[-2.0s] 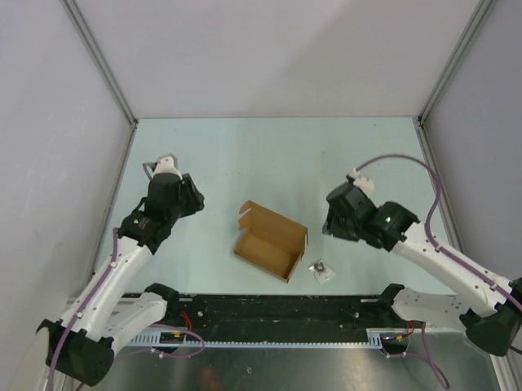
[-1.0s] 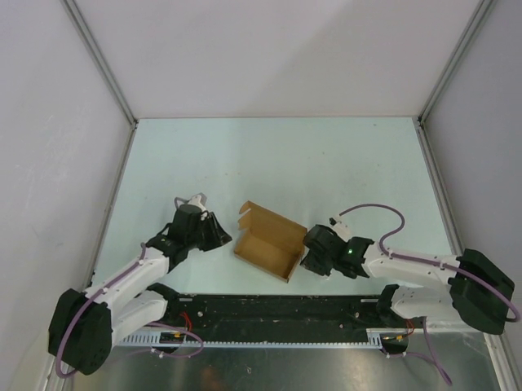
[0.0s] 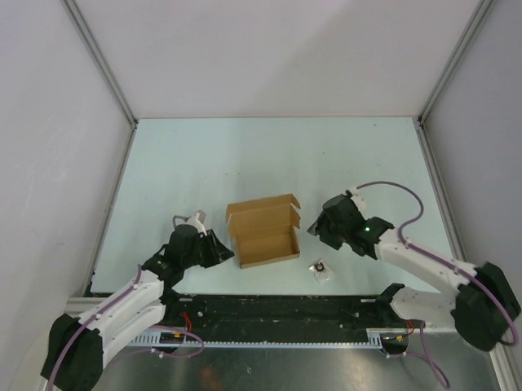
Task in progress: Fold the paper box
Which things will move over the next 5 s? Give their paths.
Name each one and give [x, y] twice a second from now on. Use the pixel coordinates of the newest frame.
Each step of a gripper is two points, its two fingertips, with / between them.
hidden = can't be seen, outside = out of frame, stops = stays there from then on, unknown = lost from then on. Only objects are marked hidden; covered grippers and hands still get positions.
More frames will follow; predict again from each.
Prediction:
small clear plastic bag: [321, 270] [321, 270] [321, 270] [321, 270] [320, 269] hidden [289, 237] [278, 243] [270, 248] stops
robot's left gripper: [229, 255]/[233, 253] [228, 252]/[233, 251] [226, 253]/[235, 250] [226, 253]/[235, 250] [226, 253]/[235, 250] [226, 251]/[235, 248] [226, 253]/[234, 250] [225, 253]/[233, 250] [222, 250]/[228, 248] [214, 227]/[214, 227] [230, 229]/[230, 229]
robot's right gripper: [310, 230]/[321, 238] [331, 263]/[345, 273] [321, 268]/[334, 280] [327, 274]/[331, 278] [328, 272]/[328, 272] [321, 251]/[321, 251] [287, 235]/[287, 235] [266, 229]/[269, 229] [285, 214]/[293, 214] [329, 196]/[329, 196] [311, 212]/[311, 212]

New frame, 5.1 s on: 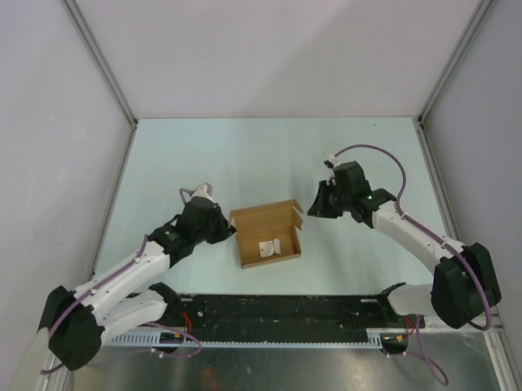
brown cardboard box: [266, 233] [267, 232] [268, 232] [268, 233] [268, 234] [268, 237] [268, 241] [268, 244] [267, 248] stops
robot's left gripper: [234, 229]/[234, 229] [238, 228]/[238, 228] [234, 228]/[234, 227] [199, 188]/[216, 179] [221, 198]/[241, 188] [231, 210]/[251, 201] [233, 221]/[253, 213] [232, 226]/[251, 219] [235, 228]/[253, 222] [240, 232]/[258, 226] [240, 238]/[256, 232]
robot's right gripper: [309, 213]/[309, 213] [295, 220]/[295, 220] [316, 212]/[320, 213] [322, 196]/[337, 203] [303, 196]/[318, 205] [297, 208]/[314, 217] [293, 213]/[310, 222] [290, 222]/[307, 232] [286, 226]/[301, 238] [282, 225]/[296, 236] [283, 230]/[296, 240]

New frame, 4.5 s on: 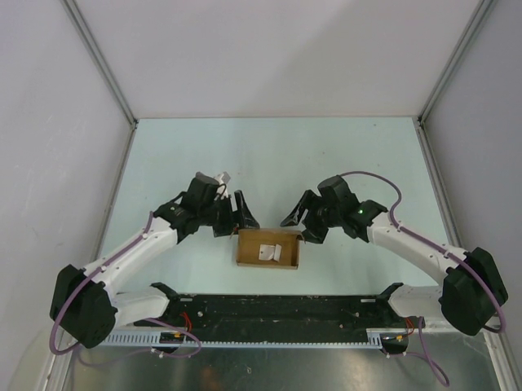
brown cardboard box: [268, 248] [268, 250] [268, 252] [268, 254] stops
robot's left gripper: [240, 232]/[258, 226] [240, 237]/[256, 232] [236, 249]/[249, 244] [232, 258]/[245, 253] [230, 262]/[243, 257] [230, 264]/[243, 259] [229, 263]/[243, 259] [226, 261]/[242, 256] [225, 257]/[242, 254] stops
robot's right gripper: [282, 225]/[296, 236] [283, 230]/[295, 239] [287, 240]/[299, 248] [292, 246]/[306, 253] [291, 254]/[306, 259] [292, 256]/[306, 260] [291, 256]/[305, 259] [290, 254]/[305, 256] [293, 248]/[308, 250] stops

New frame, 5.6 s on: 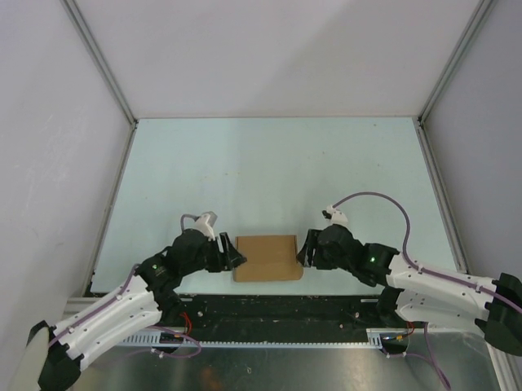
robot's left gripper: [232, 259]/[245, 259] [235, 274]/[248, 273] [232, 273]/[247, 272] [233, 270]/[247, 270] stops
robot's right gripper: [297, 257]/[312, 258] [293, 268]/[308, 267] [293, 269]/[306, 269] [290, 268]/[302, 268] [290, 268]/[299, 268] [290, 268]/[297, 268] [291, 268]/[297, 269] [292, 268]/[298, 268] [292, 268]/[300, 268] stops

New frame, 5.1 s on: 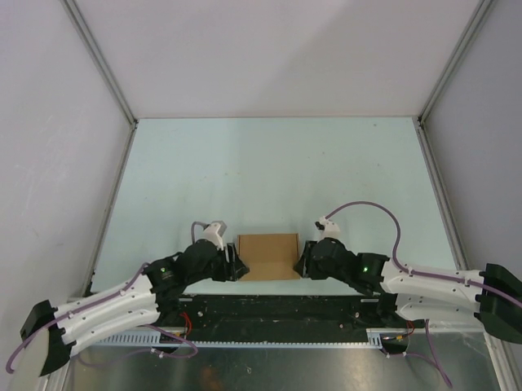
robot's left gripper: [235, 268]/[248, 269] [239, 245]/[250, 246] [261, 217]/[261, 217] [269, 216]/[269, 216] [272, 224]/[272, 224] [273, 229]/[273, 229] [269, 236]/[269, 236] [267, 239]/[267, 239] stops
robot's right gripper: [295, 267]/[303, 267] [299, 262]/[309, 262] [299, 266]/[299, 266] [277, 271]/[277, 271] [271, 273]/[271, 273] [270, 274]/[270, 274] [271, 273]/[271, 273] [271, 274]/[271, 274] [272, 275]/[272, 275] [274, 275]/[274, 275] [293, 268]/[293, 268]

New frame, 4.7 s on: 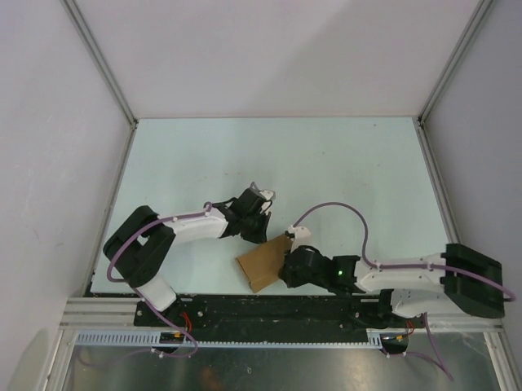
brown cardboard box: [270, 261] [273, 263] [273, 263] [274, 265] [274, 269] [275, 263] [276, 256] [277, 249] [277, 248] [278, 249] [284, 250]
robot's left gripper: [266, 242]/[266, 242] [265, 241]/[265, 241] [269, 235]/[269, 235] [273, 241]/[273, 241] [275, 246]/[275, 246] [274, 244]/[274, 244] [265, 230]/[265, 230] [245, 243]/[245, 243] [252, 262]/[252, 262] [261, 266]/[261, 266] [265, 265]/[265, 265]
robot's right gripper: [280, 274]/[280, 274] [303, 268]/[303, 268] [316, 262]/[316, 262] [307, 263]/[307, 263] [303, 261]/[303, 261] [303, 258]/[303, 258] [299, 229]/[299, 229] [308, 244]/[308, 244] [302, 273]/[302, 273] [295, 273]/[295, 273] [296, 276]/[296, 276]

